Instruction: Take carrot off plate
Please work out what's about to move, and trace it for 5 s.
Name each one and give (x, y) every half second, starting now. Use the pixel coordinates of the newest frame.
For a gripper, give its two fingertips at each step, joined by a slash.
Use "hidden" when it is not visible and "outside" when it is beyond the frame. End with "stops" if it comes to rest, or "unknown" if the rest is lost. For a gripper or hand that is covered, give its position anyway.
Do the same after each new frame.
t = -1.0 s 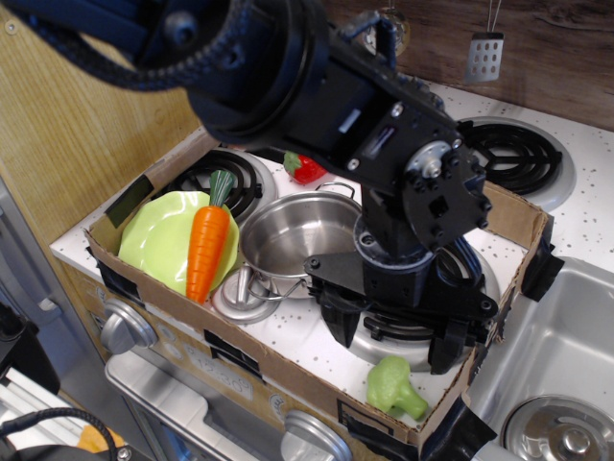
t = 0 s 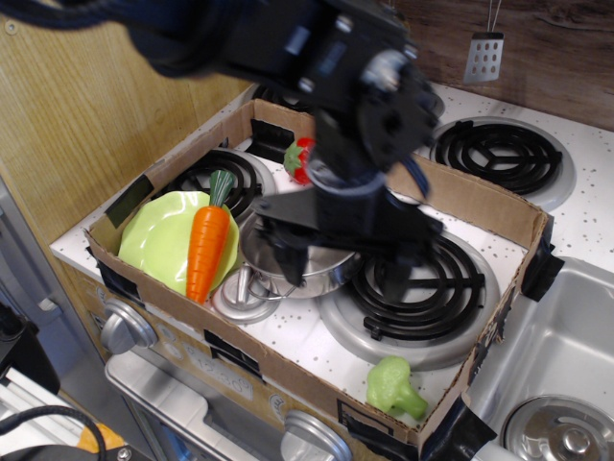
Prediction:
orange toy carrot: (208, 239) (208, 239) (208, 239) (208, 239) (208, 239) (204, 241) (192, 239) (198, 224) (202, 186) (218, 163) (226, 153)
black robot gripper: (295, 283)/(392, 300) (238, 244)/(327, 257) (182, 205)/(262, 214) (170, 221)/(243, 236) (158, 229)/(229, 245) (161, 242)/(225, 257) (168, 241)/(215, 253) (177, 218)/(222, 228) (187, 177)/(228, 188) (207, 156)/(243, 170) (218, 145)/(252, 160)

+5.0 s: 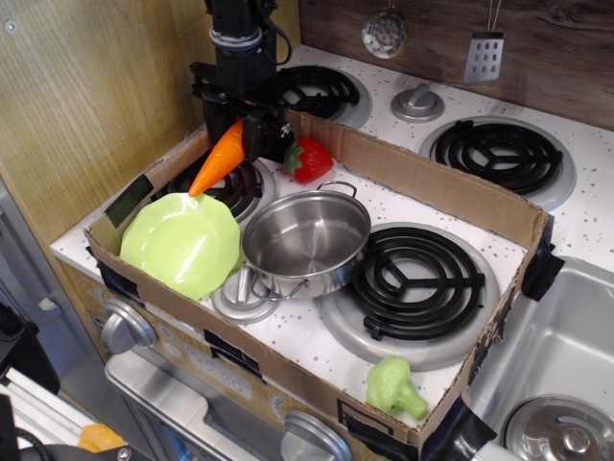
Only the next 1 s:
black robot gripper: (218, 145)/(252, 160) (218, 141)/(263, 161) (200, 112)/(251, 143)

